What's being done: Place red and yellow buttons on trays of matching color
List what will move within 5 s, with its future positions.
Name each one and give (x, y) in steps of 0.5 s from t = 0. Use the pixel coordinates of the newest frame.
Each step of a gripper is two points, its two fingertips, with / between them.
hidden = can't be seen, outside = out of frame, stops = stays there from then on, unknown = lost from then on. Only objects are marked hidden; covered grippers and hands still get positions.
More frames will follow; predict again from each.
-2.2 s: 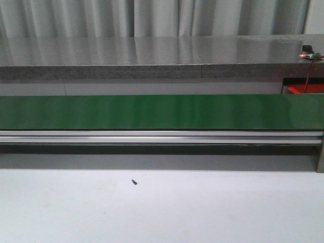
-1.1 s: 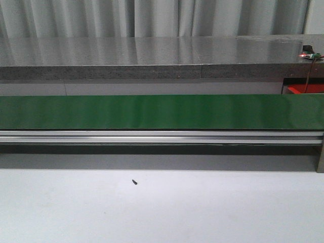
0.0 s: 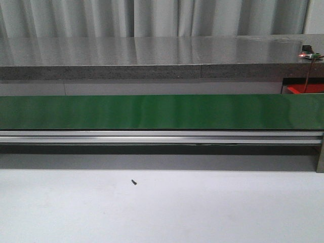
yellow push button: hidden hidden hidden hidden hidden hidden (2, 100) (6, 99) (12, 98) (20, 97) (29, 97)

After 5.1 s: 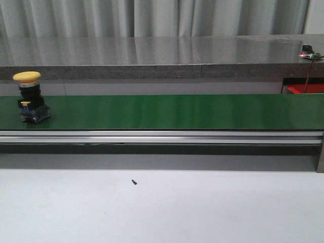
yellow push button: (31, 97) (43, 97) (52, 97) (61, 97) (71, 97) (81, 97) (91, 97) (100, 97) (111, 97) (121, 97) (132, 97)
red push button: hidden hidden hidden hidden hidden hidden hidden (1, 106) (2, 102) (5, 98) (11, 96)
robot's right gripper: outside outside outside outside outside outside outside outside outside (225, 32)/(232, 32) (147, 53)/(183, 52)

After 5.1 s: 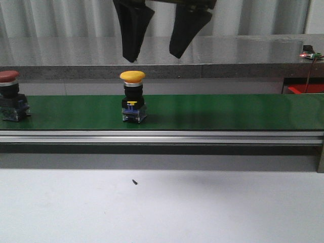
yellow push button: (134, 97) (144, 97) (154, 90) (182, 52) (250, 16) hidden hidden hidden hidden hidden hidden
red push button: (12, 96) (21, 96) (30, 96) (40, 96) (51, 96) (62, 96) (74, 96) (84, 96) (92, 96) (101, 96) (111, 96)
robot's right gripper: (140, 57)/(176, 55) (126, 87)/(159, 83) (138, 89)/(155, 87) (164, 40)/(181, 40) (254, 4)/(272, 5) outside outside outside outside outside (307, 37)/outside

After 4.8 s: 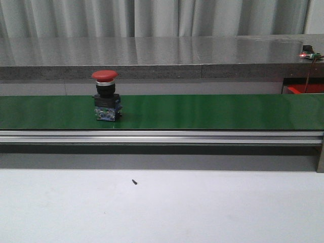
red push button: (107, 96) (116, 96) (127, 96) (136, 96) (146, 96) (197, 59) (296, 35) hidden hidden hidden hidden
robot's right gripper: outside (234, 29)/(267, 29) (152, 41)/(184, 41) (131, 74)/(161, 71) (134, 95)/(152, 92) (170, 57)/(187, 55) (284, 30)/(302, 29) outside outside outside outside

